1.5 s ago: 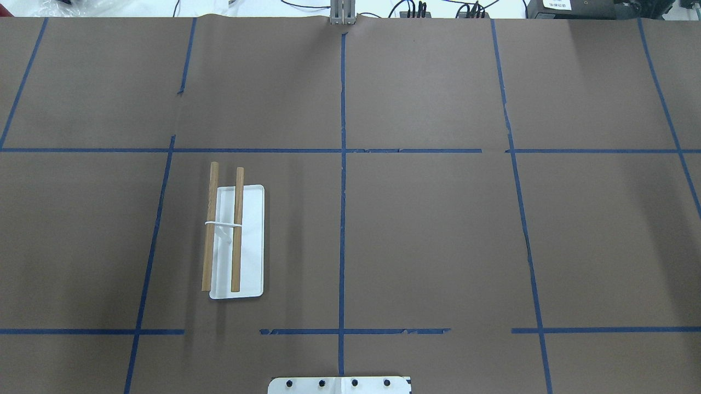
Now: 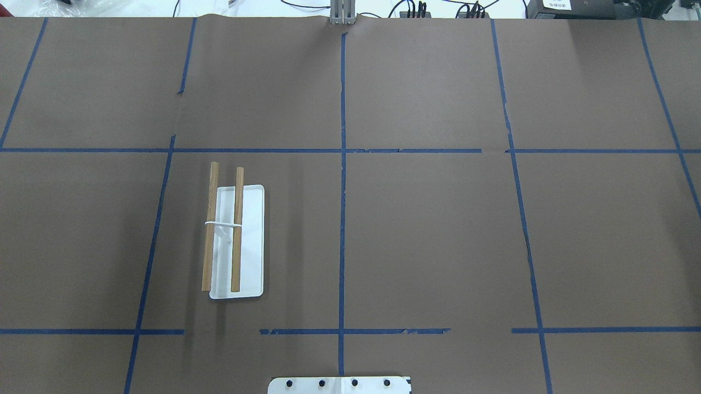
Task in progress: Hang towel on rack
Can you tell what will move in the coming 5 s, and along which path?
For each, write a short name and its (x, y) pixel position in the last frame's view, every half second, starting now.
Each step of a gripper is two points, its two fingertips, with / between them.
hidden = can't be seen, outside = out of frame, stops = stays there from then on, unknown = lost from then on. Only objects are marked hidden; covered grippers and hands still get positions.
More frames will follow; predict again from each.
purple towel: hidden hidden hidden hidden (696, 208) (683, 189) (564, 125) (489, 119) (423, 124) (360, 130) (359, 138)
robot's left gripper: outside outside outside outside outside outside/(27, 80) (117, 66)/(148, 60) (241, 91)/(275, 62) (313, 105)/(334, 75) (338, 128)/(355, 101) (347, 132)/(360, 112)
robot's right gripper: outside outside outside outside outside (690, 131)/(690, 130) (589, 95)/(590, 94) (496, 88)/(497, 87) (417, 93)/(418, 93) (376, 107)/(377, 106) (369, 115)/(370, 114)

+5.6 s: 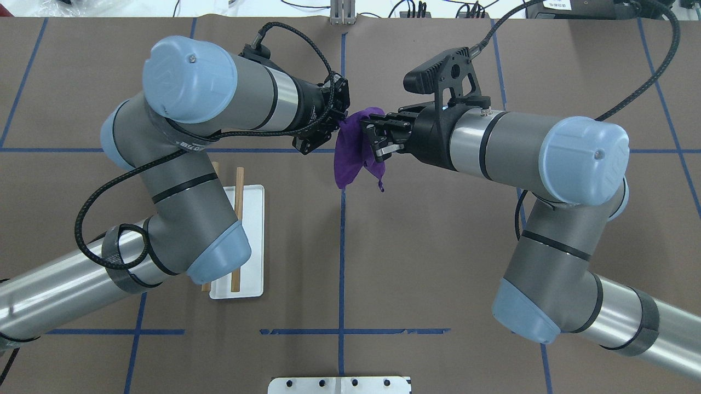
purple towel: (357, 148) (330, 162) (281, 185) (239, 200) (226, 199) stops
robot's left gripper: (351, 124)/(352, 122) (333, 129)/(334, 127) (275, 159)/(277, 157) (209, 187)/(211, 186) (192, 195)/(194, 194) (187, 194)/(196, 191) (134, 166)/(171, 168) (24, 133)/(66, 146) outside outside outside
robot's right gripper: (365, 123)/(370, 120) (376, 140)/(408, 122) (456, 119)/(498, 102) (537, 109)/(576, 82) (554, 108)/(592, 79) (558, 109)/(596, 81) (605, 108)/(643, 85) outside outside outside outside

